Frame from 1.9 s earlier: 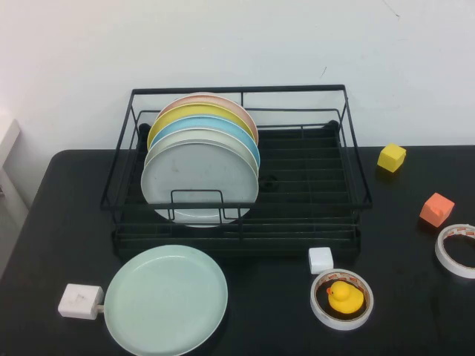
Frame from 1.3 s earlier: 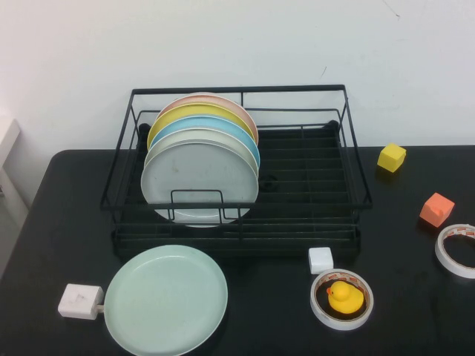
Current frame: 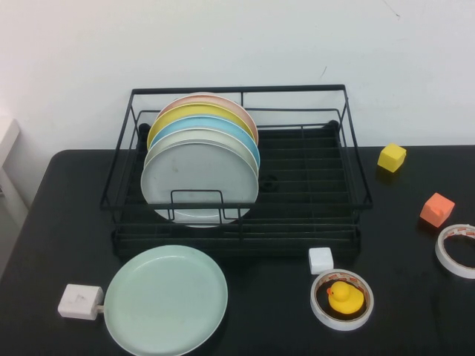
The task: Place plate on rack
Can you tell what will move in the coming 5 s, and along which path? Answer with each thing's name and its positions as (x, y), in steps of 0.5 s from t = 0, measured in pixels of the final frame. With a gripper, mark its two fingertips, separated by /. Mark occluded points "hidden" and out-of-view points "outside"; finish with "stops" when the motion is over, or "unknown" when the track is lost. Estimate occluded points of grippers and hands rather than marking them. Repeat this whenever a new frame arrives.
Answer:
mint green plate: (166, 300) (166, 300) (166, 300) (166, 300) (166, 300) (166, 300) (175, 297) (195, 290) (216, 283) (261, 259) (306, 236)
left gripper: outside outside (74, 268)/(52, 301) (117, 289)/(108, 327) (124, 287)/(111, 325) (130, 285)/(114, 323) (137, 281)/(121, 314) (142, 274)/(133, 294) (148, 267)/(145, 274) (188, 226)/(184, 234) (228, 184)/(223, 194)
right gripper: outside outside outside outside outside outside outside outside (447, 301)/(448, 317) (439, 272)/(443, 287) (430, 243)/(438, 256)

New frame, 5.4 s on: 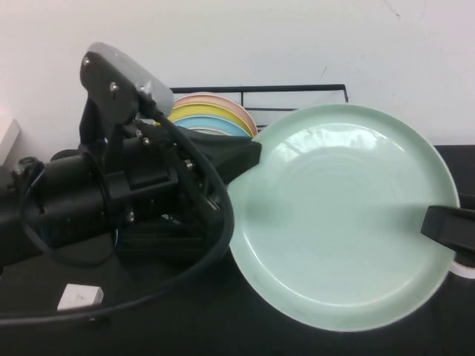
mint green plate: (342, 217) (325, 161) (309, 105) (236, 125) (196, 161) (201, 164) (203, 177) (199, 193) (191, 199) stops
left gripper: (260, 151)/(254, 162) (156, 131)/(149, 142) (52, 111)/(45, 123) (11, 187)/(6, 197) (19, 256)/(15, 264) (23, 263)/(19, 272) (25, 264)/(21, 273) (27, 266)/(23, 274) (50, 280)/(46, 289) (108, 315)/(104, 324) (95, 329)/(92, 337)
right gripper: (424, 220)/(433, 231) (397, 148)/(406, 158) (370, 76)/(378, 86) (285, 127)/(291, 124) (237, 188)/(242, 177) (238, 191)/(243, 180) (239, 200)/(244, 188) (239, 195)/(247, 181) (261, 202)/(273, 185) (317, 274)/(330, 257) (350, 317)/(365, 300)

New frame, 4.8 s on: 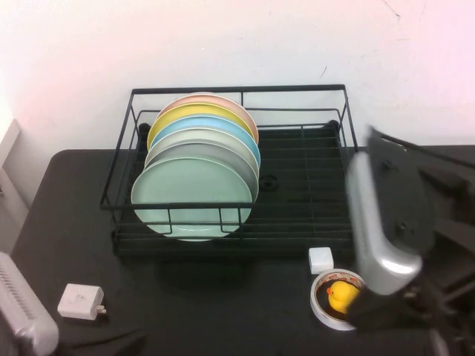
left gripper: (142, 336)/(138, 345) (25, 317)/(23, 326) (12, 313)/(11, 322) (6, 311)/(4, 319) outside outside outside outside outside outside outside

